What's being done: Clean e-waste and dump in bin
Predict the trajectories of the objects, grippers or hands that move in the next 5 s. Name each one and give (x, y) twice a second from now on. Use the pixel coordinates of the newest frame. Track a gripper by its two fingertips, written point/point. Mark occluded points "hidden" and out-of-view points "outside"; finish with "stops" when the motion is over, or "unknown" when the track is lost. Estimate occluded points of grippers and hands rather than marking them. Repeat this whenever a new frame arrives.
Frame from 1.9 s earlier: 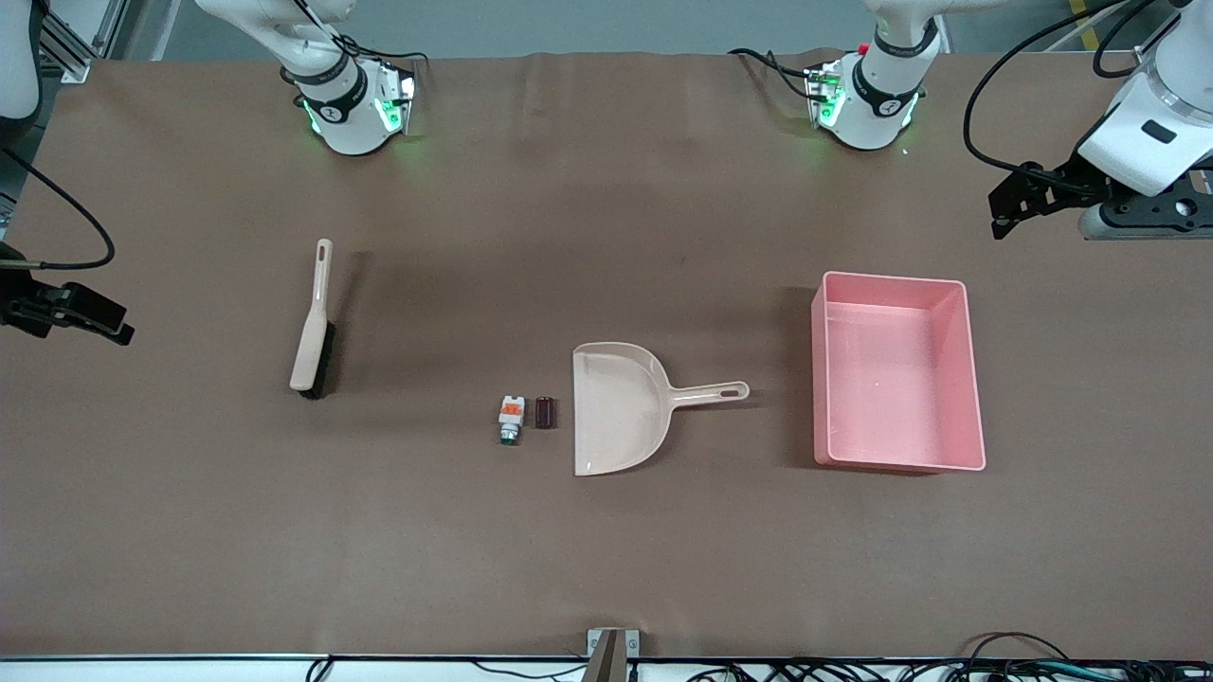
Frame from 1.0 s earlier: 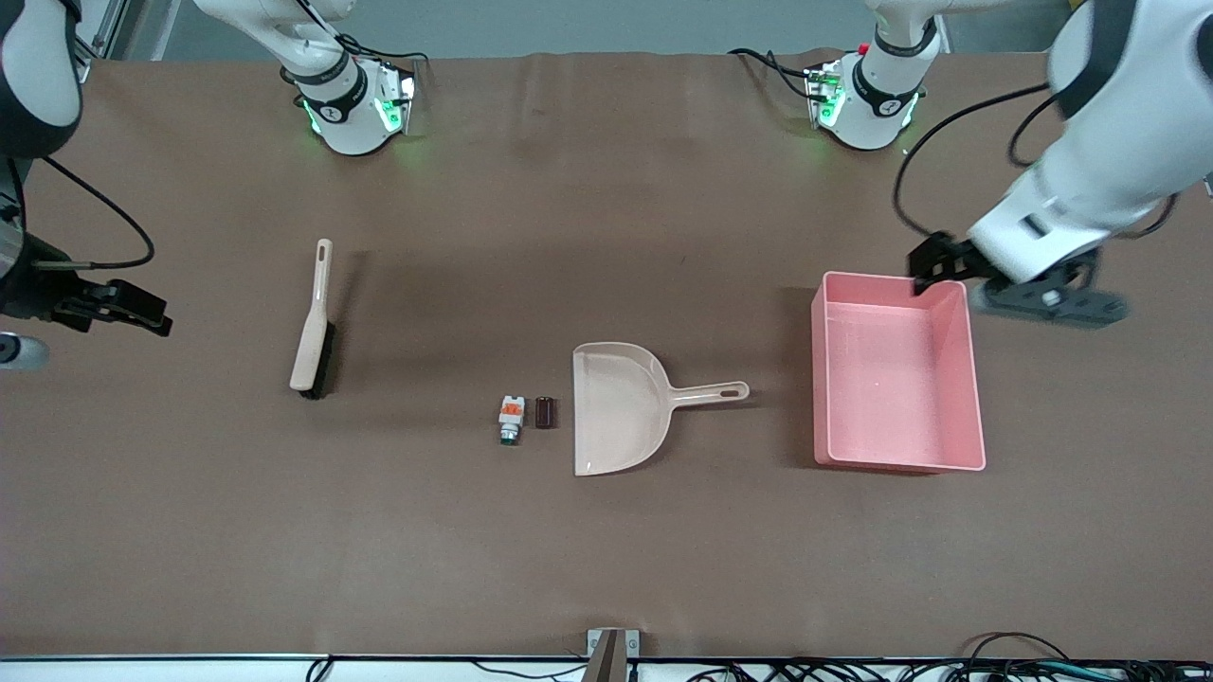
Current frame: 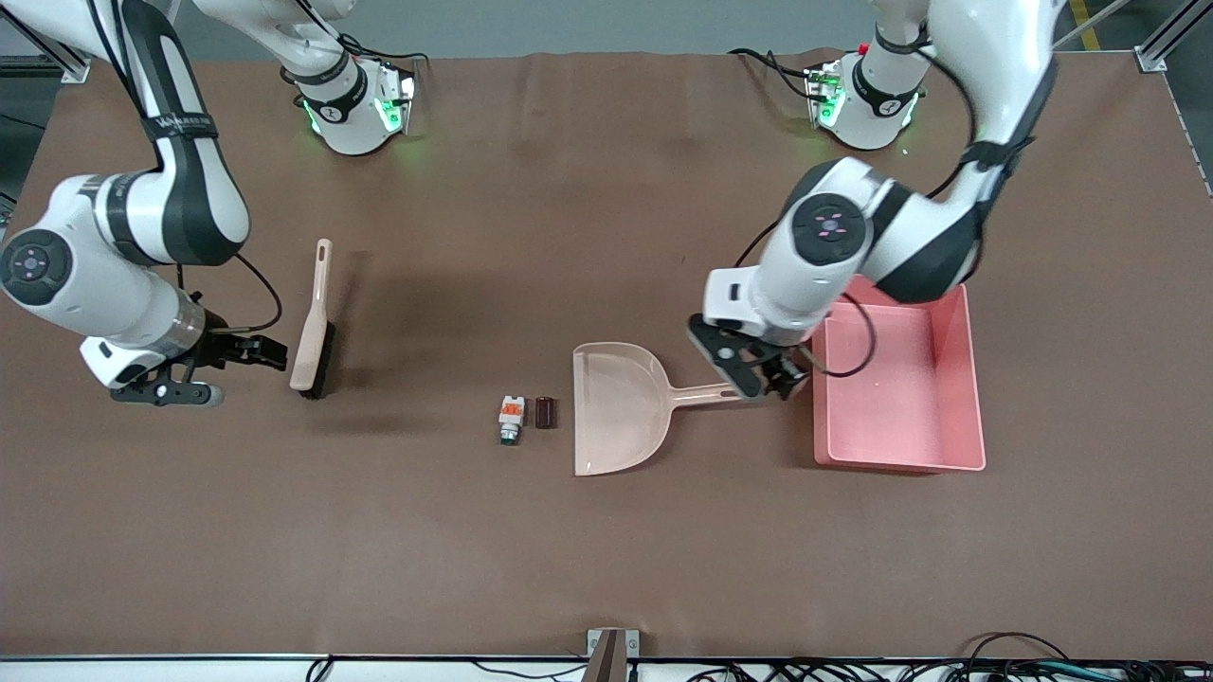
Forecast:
beige hand brush: (315, 326) (315, 326) (315, 326) (315, 326) (315, 326) (315, 326) (316, 326) (316, 326) (319, 344) (380, 368) (458, 390)
robot's left gripper: (729, 346)/(767, 390) (692, 363)/(710, 411) (683, 369)/(691, 414) (680, 376)/(685, 418) (681, 381)/(684, 415) (680, 386)/(681, 411) (680, 392)/(681, 409) (676, 386)/(677, 404) stops
robot's right gripper: (225, 363)/(281, 365) (262, 345)/(314, 346) (290, 313)/(338, 314) (293, 293)/(341, 292) (302, 291)/(338, 291) (305, 294)/(340, 294) (311, 296)/(333, 296) (316, 296)/(329, 296) (306, 308)/(319, 308) (373, 333)/(388, 333) (456, 362)/(470, 362)

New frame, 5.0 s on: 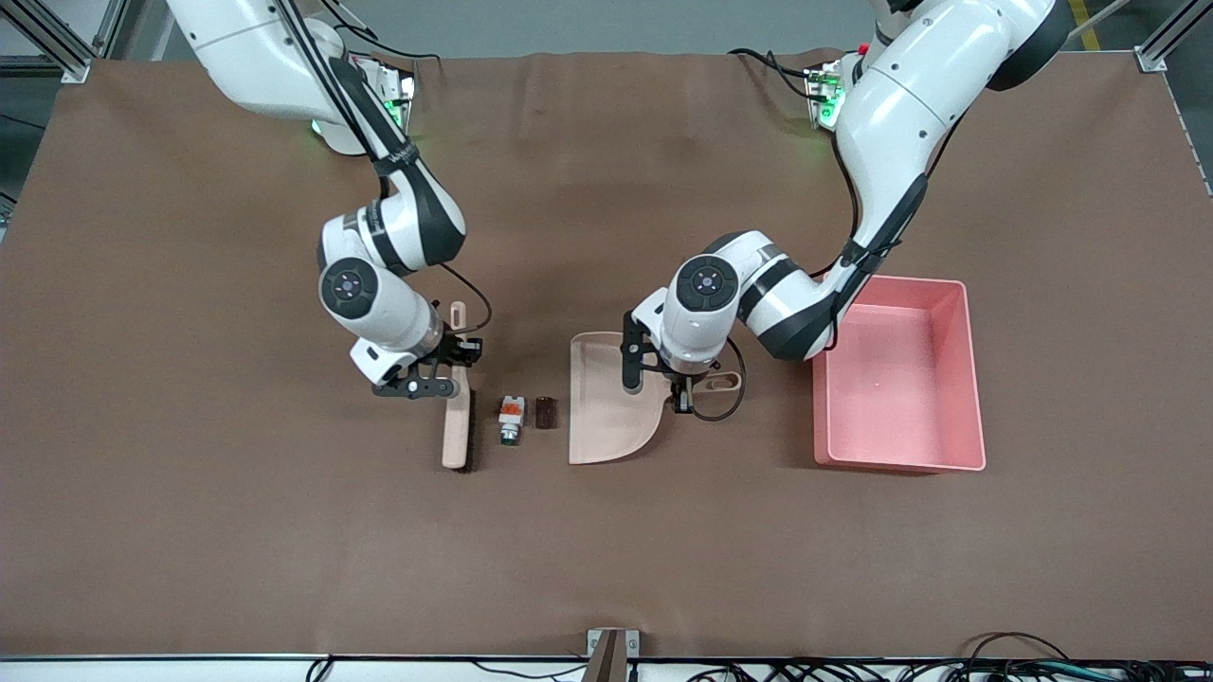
beige hand brush: (457, 390) (484, 384) (528, 366) (553, 352) (517, 363) (396, 373) (309, 376) (290, 369) stops
beige dustpan: (631, 394) (621, 394) (614, 394) (613, 396) (618, 410) (621, 419) (660, 423) (769, 417) (856, 405) (877, 399) (916, 392)
small white push-button switch: (510, 419) (516, 417) (554, 404) (590, 395) (598, 408) (603, 417) (644, 421) (753, 412) (836, 400) (853, 394) (888, 388)
dark brown capacitor: (544, 411) (544, 411) (573, 415) (609, 421) (611, 429) (617, 440) (667, 448) (793, 448) (868, 435) (868, 422) (893, 413)
robot's left gripper: (674, 384)/(675, 401) (664, 385)/(665, 402) (656, 383)/(656, 401) (655, 383)/(656, 401) (660, 398)/(661, 415) (656, 404)/(658, 421) (707, 410)/(711, 430) (829, 387)/(836, 409) (930, 388)/(937, 410) (930, 381)/(937, 404) (992, 380)/(997, 403)
robot's right gripper: (454, 362)/(468, 361) (483, 356)/(497, 356) (522, 338)/(535, 338) (567, 318)/(580, 319) (525, 331)/(539, 332) (390, 355)/(403, 357) (297, 347)/(310, 348) (292, 339)/(305, 340) (269, 339)/(305, 343) (180, 353)/(234, 360) (103, 358)/(165, 365)

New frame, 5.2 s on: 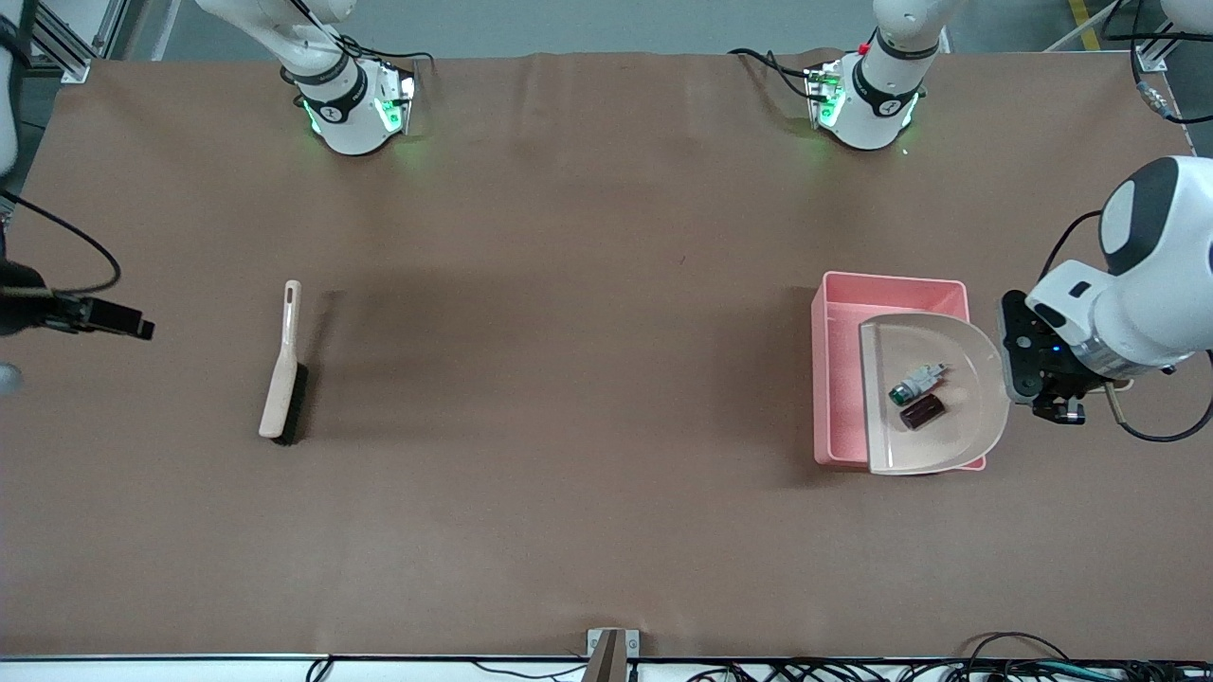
beige dustpan: (948, 388) (976, 365) (988, 365) (999, 366) (1010, 367) (915, 379) (776, 388) (730, 384) (696, 381) (690, 382) (685, 383)
small white push-button switch: (917, 385) (944, 358) (917, 381) (887, 408) (856, 435) hidden (851, 432) stops
dark brown capacitor: (921, 411) (935, 401) (904, 404) (869, 408) (833, 413) stops
robot's left gripper: (1022, 379)/(1025, 402) (1053, 360)/(1053, 383) (1057, 351)/(1056, 372) (1088, 352)/(1088, 374) (1084, 359)/(1084, 381) (979, 364)/(982, 387) (825, 375)/(828, 396) (758, 376)/(759, 395) (743, 371)/(744, 389) (735, 370)/(737, 387) (728, 373)/(730, 390)
robot's right gripper: (80, 324)/(147, 330) (38, 227)/(115, 229) (46, 240)/(122, 243) (65, 268)/(141, 269) (50, 269)/(127, 273) (56, 271)/(134, 275) (68, 271)/(146, 274) (71, 272)/(151, 273) (79, 272)/(160, 273) stops

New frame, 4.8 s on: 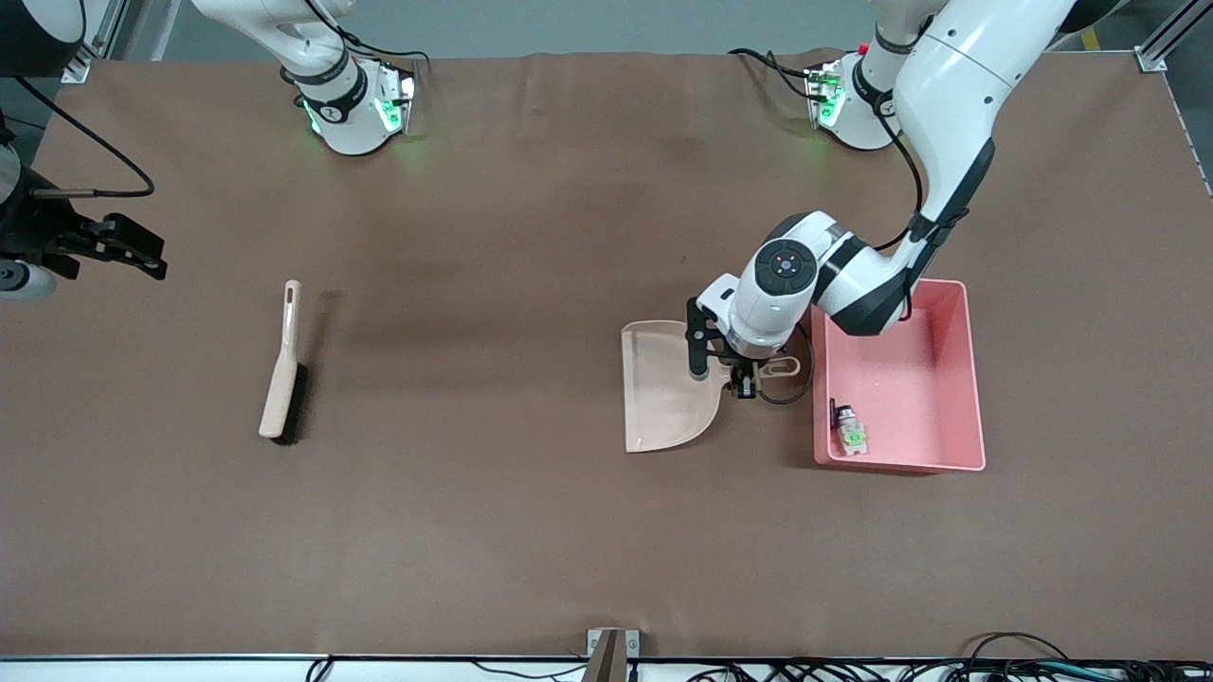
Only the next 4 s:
robot's left gripper: (730, 371)/(732, 388) (728, 374)/(729, 391) (727, 375)/(727, 392) (721, 371)/(721, 394) (734, 358)/(757, 407) (802, 342)/(860, 378) (934, 318)/(1014, 338) (999, 263)/(1078, 274) (1010, 233)/(1092, 244)
robot's right gripper: (81, 272)/(161, 273) (78, 271)/(159, 272) (51, 269)/(132, 273) (57, 269)/(137, 273) (68, 268)/(148, 270) (69, 266)/(149, 269) (75, 266)/(153, 267) (57, 259)/(134, 263) (53, 259)/(131, 263)

